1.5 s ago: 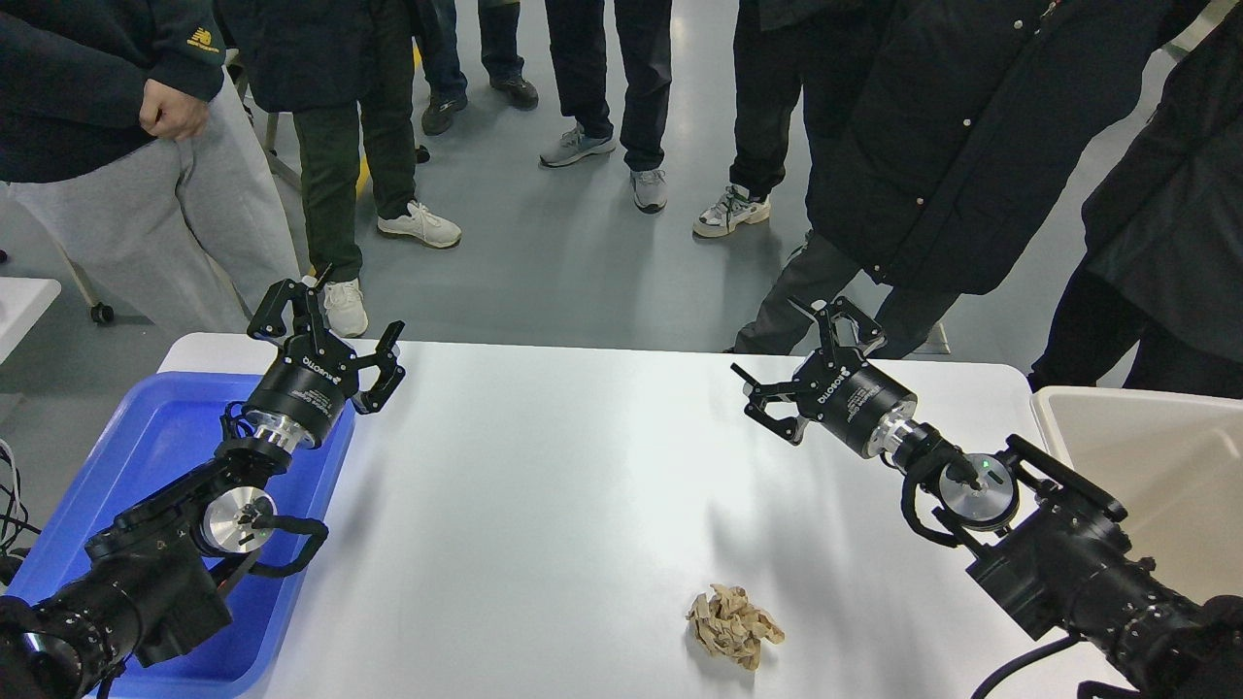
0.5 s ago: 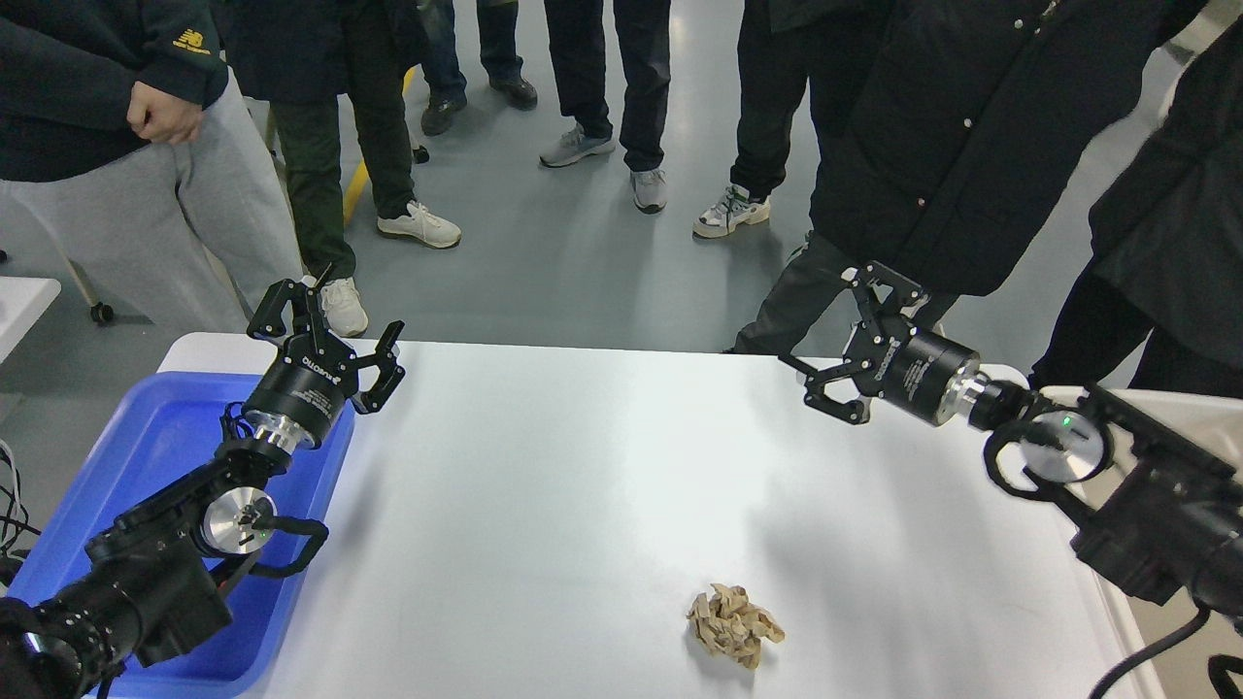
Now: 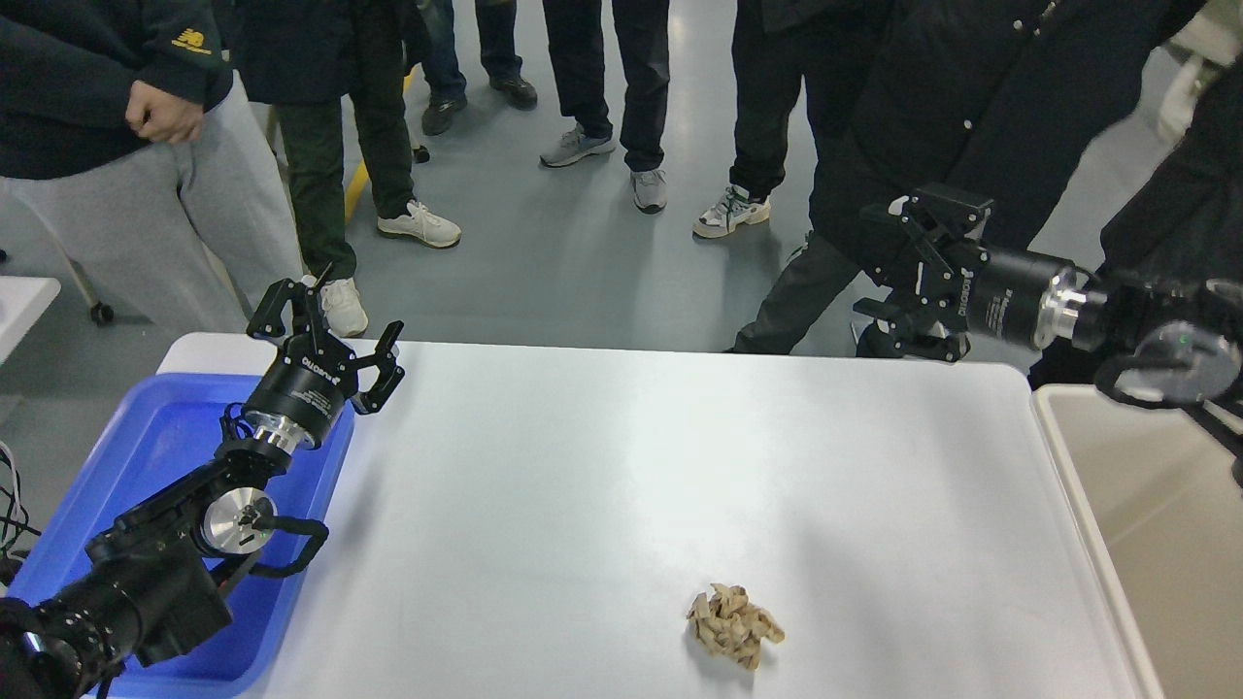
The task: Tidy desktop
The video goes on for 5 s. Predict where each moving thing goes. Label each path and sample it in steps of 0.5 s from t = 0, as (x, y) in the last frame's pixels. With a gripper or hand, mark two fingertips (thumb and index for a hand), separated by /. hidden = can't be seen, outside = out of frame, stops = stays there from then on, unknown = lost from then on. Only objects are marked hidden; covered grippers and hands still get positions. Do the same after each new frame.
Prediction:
bystander's hand: (196, 120)/(188, 140) (202, 119)/(194, 139) (207, 119)/(199, 138) (199, 128)/(190, 149) (173, 144)/(165, 167) (171, 148)/(163, 172) (173, 146)/(165, 171) (167, 150)/(158, 175) (172, 153)/(162, 179) (181, 151)/(173, 176) (183, 147)/(175, 173)
robot's right gripper: (871, 198)/(858, 285) (909, 172)/(929, 258) (888, 244)/(948, 305) (800, 361)/(885, 381) (750, 455)/(836, 457) (680, 520)/(761, 523) (650, 569)/(729, 575) (657, 584)/(734, 592) (673, 591)/(750, 598) (682, 600)/(758, 607) (706, 611)/(728, 614)

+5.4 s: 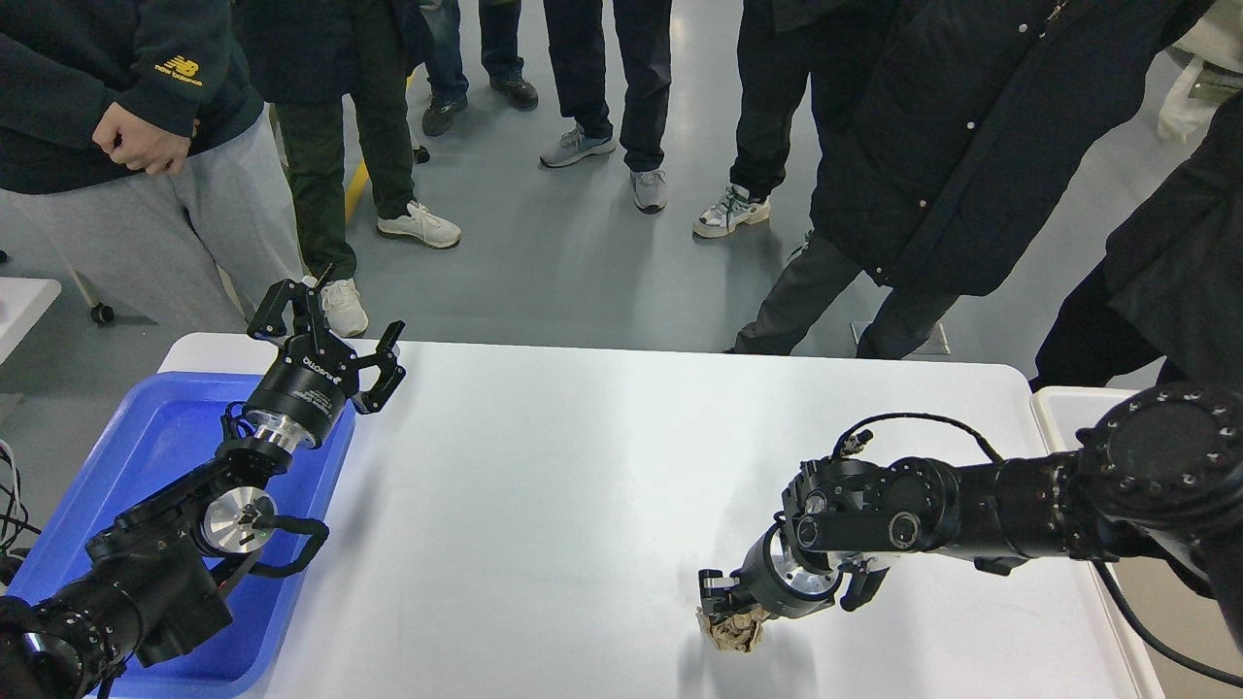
crumpled brown paper ball: (734, 621) (757, 570) (794, 500) (842, 430) (933, 394) (1071, 378) (1208, 362) (1210, 442) (1199, 521) (1192, 547) (1158, 564)
robot's right gripper: (721, 607)/(721, 607) (735, 570)/(735, 570) (773, 481)/(773, 481) (813, 409)/(813, 409) (908, 354)/(908, 354) (1089, 298)/(1089, 298) (1226, 331)/(1226, 331) (1239, 419)/(1239, 419) (1231, 518)/(1231, 518) (1227, 546)/(1226, 557) (1232, 519)/(1218, 595)

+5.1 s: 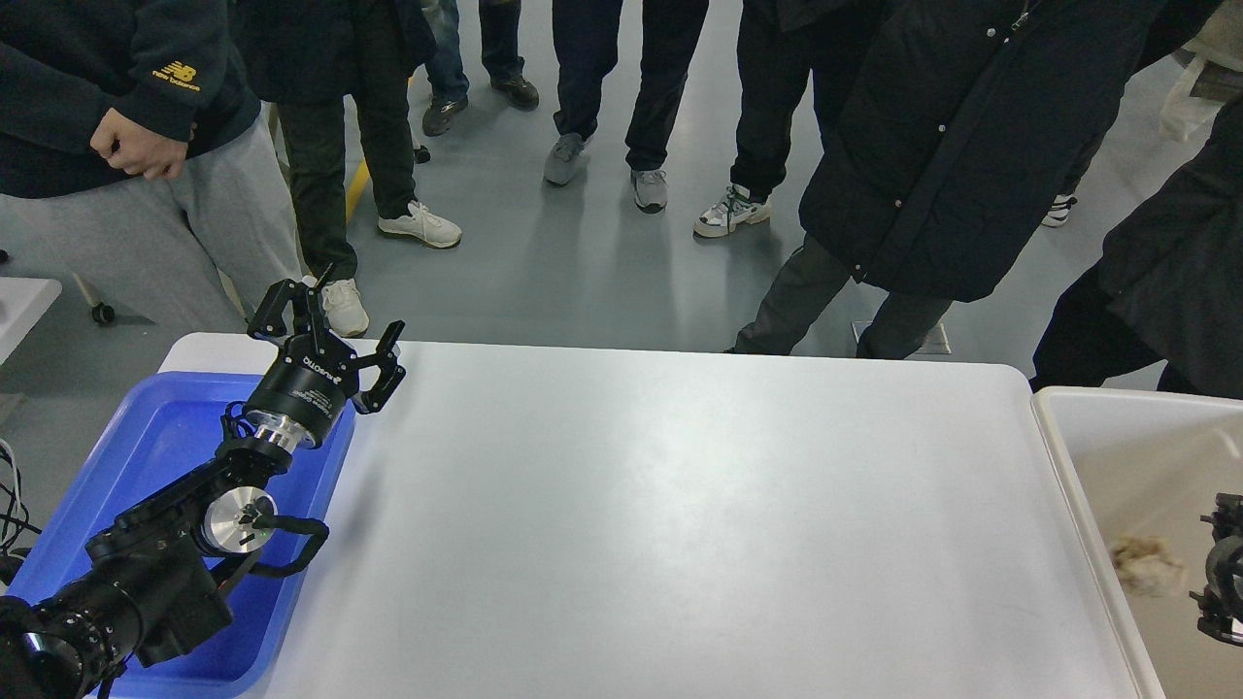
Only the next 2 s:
robot's right gripper: (1233, 517)/(1218, 592) (1223, 472)/(1201, 546) (1139, 319)/(1089, 385) (1066, 190)/(1002, 260) (949, 149)/(881, 215)

